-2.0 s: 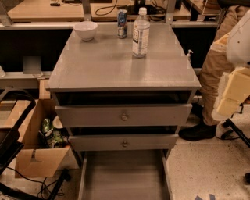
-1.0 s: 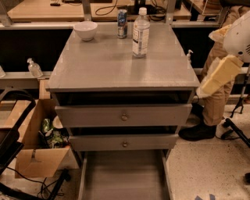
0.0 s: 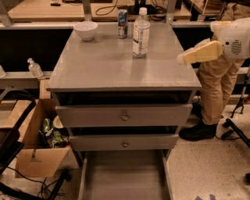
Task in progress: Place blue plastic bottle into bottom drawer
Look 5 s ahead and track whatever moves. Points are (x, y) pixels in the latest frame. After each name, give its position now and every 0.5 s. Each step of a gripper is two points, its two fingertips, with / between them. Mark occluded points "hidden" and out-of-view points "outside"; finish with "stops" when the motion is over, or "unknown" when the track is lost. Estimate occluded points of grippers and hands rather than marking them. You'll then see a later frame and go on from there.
clear plastic bottle: (141, 35) (141, 35) (141, 35) (141, 35) (141, 35) (141, 35) (139, 35) (139, 35) (137, 35) (137, 26) (143, 20)
yellow-fingered gripper: (178, 60)/(211, 26) (171, 55)/(204, 23) (150, 43)/(184, 14) (138, 34)/(171, 11) (127, 26)/(157, 8) (128, 28)/(149, 18) (129, 32)/(139, 26) (130, 32)/(137, 27) (129, 31)/(136, 27) (128, 23)/(135, 18) (134, 18)/(142, 12)

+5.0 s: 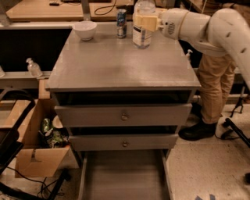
clear plastic bottle: (143, 20) (154, 34) (162, 64) (170, 82) (159, 96) (148, 120) (141, 148) (136, 150) (121, 155) (109, 159) (105, 162)
yellow-fingered gripper: (134, 18)/(142, 12) (144, 37)/(153, 27) (151, 68)/(161, 56) (159, 85)/(168, 71) (149, 100)/(158, 86) (139, 126)/(147, 111) (134, 158)/(141, 136) (130, 159)/(135, 138) (115, 164)/(120, 145) (104, 167)/(108, 150) (100, 169)/(102, 153)

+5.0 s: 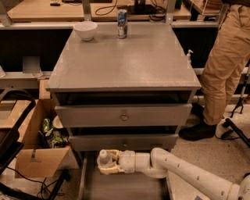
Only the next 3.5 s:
clear plastic bottle: (105, 162) (106, 167) (107, 171) (108, 173) (107, 175) (106, 177) stops
yellow-fingered gripper: (100, 169)/(102, 153) (101, 173)/(104, 159) (103, 177)/(105, 163) (103, 178)/(105, 164) (103, 180)/(105, 167) (103, 181)/(105, 168) (102, 182)/(105, 168) (101, 183)/(104, 166)

